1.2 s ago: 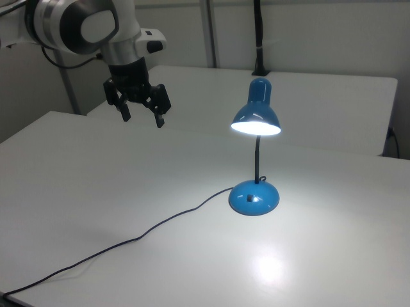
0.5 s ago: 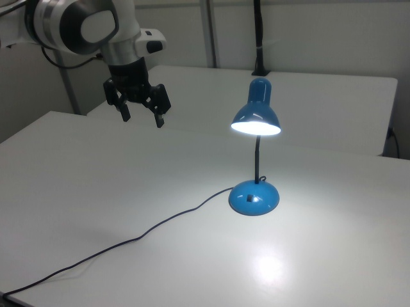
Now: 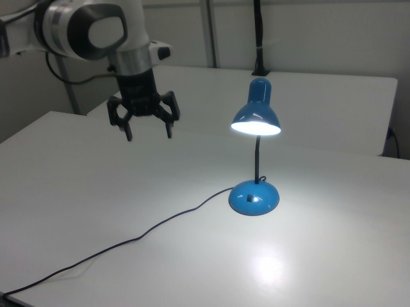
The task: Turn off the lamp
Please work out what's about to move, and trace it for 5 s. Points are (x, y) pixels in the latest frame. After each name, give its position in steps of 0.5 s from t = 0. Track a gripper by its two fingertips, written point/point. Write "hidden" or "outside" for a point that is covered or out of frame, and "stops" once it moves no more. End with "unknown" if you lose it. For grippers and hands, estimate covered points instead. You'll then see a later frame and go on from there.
gripper: (169, 135)/(132, 138) (195, 170)/(179, 171) (219, 190)/(218, 190) (236, 197)/(236, 197) (249, 199)/(249, 199) (254, 196)/(253, 196) (252, 198)/(252, 198) (253, 200)/(252, 200) (253, 201)/(252, 201) (253, 202)/(252, 202) (248, 204)/(248, 204)

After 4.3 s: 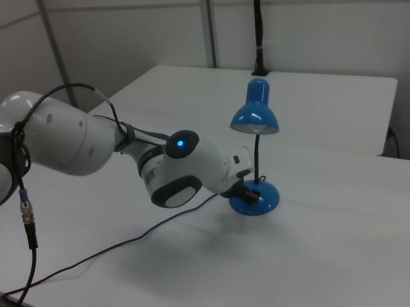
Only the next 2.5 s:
gripper: (253, 202)/(252, 202) (252, 203)/(252, 203) (229, 202)/(228, 202) (198, 187)/(171, 177) (164, 139)/(132, 130) (161, 123)/(132, 118)

